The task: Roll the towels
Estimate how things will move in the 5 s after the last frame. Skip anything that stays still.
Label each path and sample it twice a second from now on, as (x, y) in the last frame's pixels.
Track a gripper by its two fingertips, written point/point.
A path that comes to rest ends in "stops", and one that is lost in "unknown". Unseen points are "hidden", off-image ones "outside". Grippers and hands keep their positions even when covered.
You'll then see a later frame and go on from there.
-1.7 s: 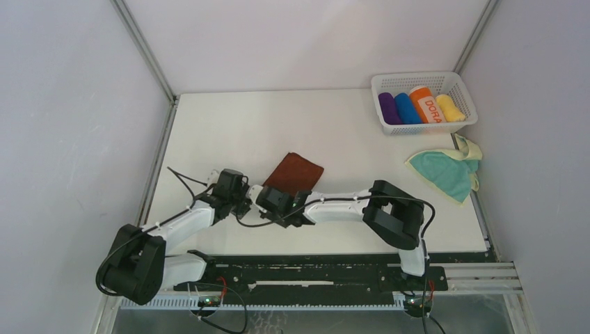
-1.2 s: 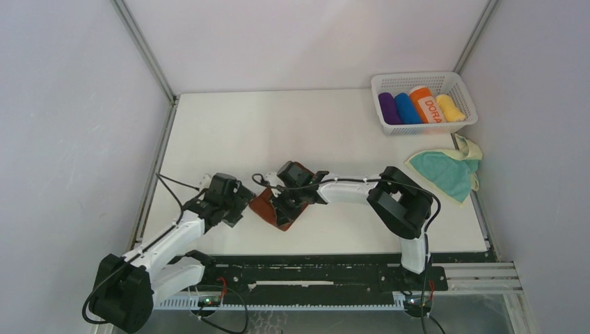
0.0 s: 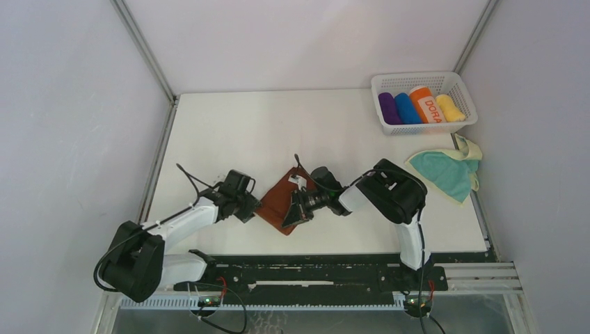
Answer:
brown towel: (288, 200) (289, 199) (289, 199) (292, 199) (297, 198) (301, 196) (304, 195) (304, 194) (303, 197) (301, 203) (301, 203)
robot's left gripper: (253, 213)/(259, 206) (242, 217)/(255, 200) (249, 219)/(259, 206) (257, 214)/(266, 202) (261, 212)/(270, 200) (265, 209)/(275, 197) (266, 208)/(276, 196) (267, 208)/(277, 196) (262, 211)/(275, 195) (257, 212)/(270, 196) (267, 215)/(280, 201)
robot's right gripper: (282, 225)/(283, 225) (286, 223)/(286, 224) (286, 223)/(286, 223) (286, 222)/(287, 223) (287, 218)/(293, 219) (285, 228)/(295, 219) (281, 222)/(291, 210) (290, 223)/(295, 215) (294, 218)/(296, 216) (293, 224)/(295, 223) (297, 221)/(298, 222)

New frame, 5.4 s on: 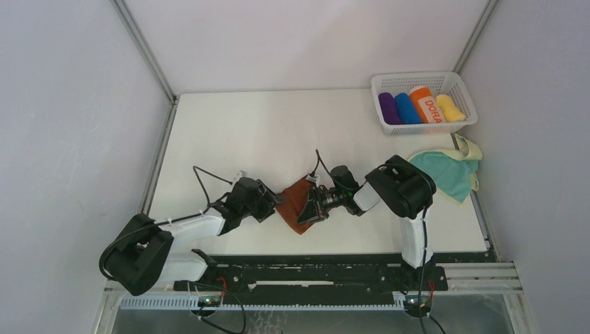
robot's left gripper: (274, 209)/(284, 200) (274, 207)/(277, 203) (265, 213)/(268, 209) (264, 214)/(267, 210) (255, 219)/(267, 202) (244, 209)/(258, 191) (256, 213)/(271, 197) (266, 212)/(279, 199) (272, 208)/(281, 198) stops
robot's right gripper: (297, 221)/(298, 222) (294, 217)/(302, 215) (286, 235)/(296, 220) (286, 239)/(292, 223) (287, 231)/(290, 226) (286, 227)/(289, 224) (293, 222)/(295, 223) (295, 220)/(296, 222) (297, 215)/(305, 214) (295, 225)/(305, 211) (299, 225)/(305, 212)

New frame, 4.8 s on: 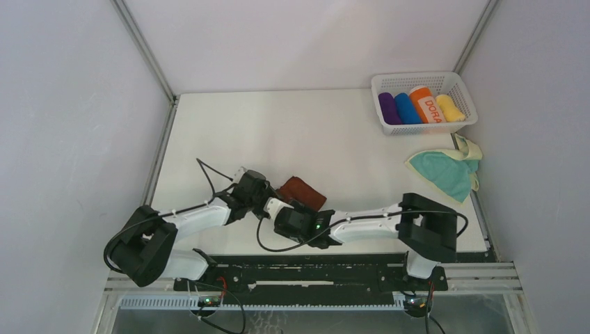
brown towel: (299, 200) (294, 202) (278, 214) (276, 216) (277, 214) (275, 211) hidden (274, 217) (275, 209) hidden hidden
robot's left gripper: (272, 208)/(282, 198) (262, 212)/(276, 199) (247, 216)/(261, 199) (252, 221)/(266, 205) (257, 216)/(269, 204) (260, 215)/(272, 202) (253, 216)/(268, 200) (250, 213)/(264, 198) (259, 206)/(267, 197) stops
robot's right gripper: (296, 228)/(303, 213) (295, 223)/(298, 218) (283, 228)/(285, 226) (282, 228)/(284, 228) (282, 224)/(292, 217) (280, 231)/(290, 212) (285, 230)/(291, 216) (283, 230)/(289, 217) (281, 230)/(290, 214) (269, 222)/(279, 202) (269, 221)/(279, 202)

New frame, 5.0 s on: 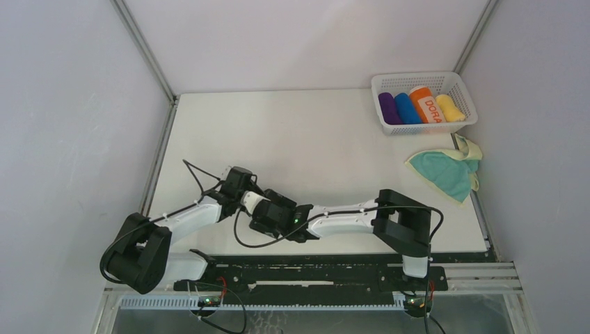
brown towel: hidden hidden (280, 207) (282, 206) (296, 202) (351, 149) (408, 103) (419, 94) (405, 102) (399, 104) (399, 104)
robot's left gripper: (262, 206)/(269, 197) (262, 206)/(270, 197) (262, 206)/(270, 197) (258, 207)/(270, 195) (222, 184)/(239, 166) (174, 166)/(200, 152) (174, 173)/(202, 161) stops
robot's right gripper: (271, 223)/(281, 203) (277, 224)/(285, 205) (279, 221)/(287, 203) (285, 216)/(288, 207) (300, 209)/(304, 201) (349, 149)/(357, 144) (419, 96)/(428, 94) (412, 105)/(418, 101) (397, 107)/(405, 103) (396, 110)/(403, 107) (389, 112)/(402, 109)

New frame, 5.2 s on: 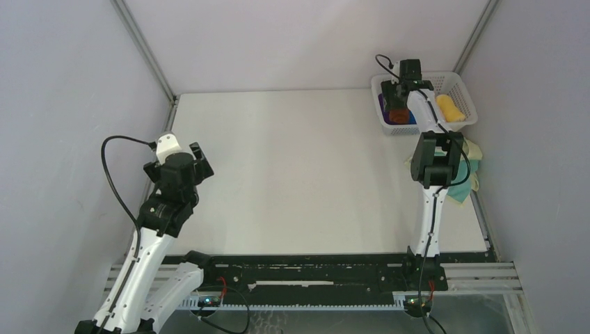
teal and yellow towel: (449, 170) (449, 170) (449, 170) (427, 174) (393, 180) (368, 182) (347, 183) (342, 184) stops
robot's left gripper: (170, 173)/(198, 160) (171, 174)/(201, 162) (173, 175)/(202, 163) (171, 175)/(200, 164) (170, 177)/(199, 165) (196, 177)/(224, 171) (232, 201)/(253, 195) (237, 215)/(258, 206) (255, 213)/(271, 209) (274, 212)/(286, 210) (276, 212)/(284, 212)
robot's right gripper: (387, 108)/(403, 105) (404, 105)/(424, 106) (428, 161)/(442, 170) (420, 169)/(430, 177) (346, 177)/(357, 182) (254, 172)/(267, 173) (314, 170)/(335, 167) (369, 180)/(396, 185) (375, 185)/(401, 193) (380, 184)/(405, 194) (381, 184)/(406, 194)

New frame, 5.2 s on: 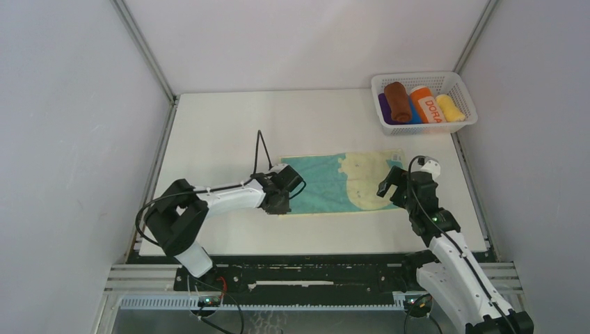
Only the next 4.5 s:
teal and yellow towel: (342, 184) (322, 189) (310, 193) (307, 195) (306, 195) stops
robot's left gripper: (280, 211)/(281, 211) (250, 212)/(250, 212) (236, 222)/(240, 221) (232, 190)/(244, 184) (247, 179)/(254, 176) (239, 179)/(249, 174) (232, 159)/(250, 153) (223, 153)/(242, 155) (224, 157)/(243, 160) (225, 157)/(244, 160)
robot's right gripper: (382, 184)/(406, 195) (386, 197)/(407, 207) (375, 210)/(390, 215) (362, 184)/(376, 188) (357, 190)/(370, 194) (361, 195)/(373, 199) (362, 157)/(375, 158) (364, 158)/(374, 155) (362, 166)/(371, 162) (359, 165)/(365, 163)

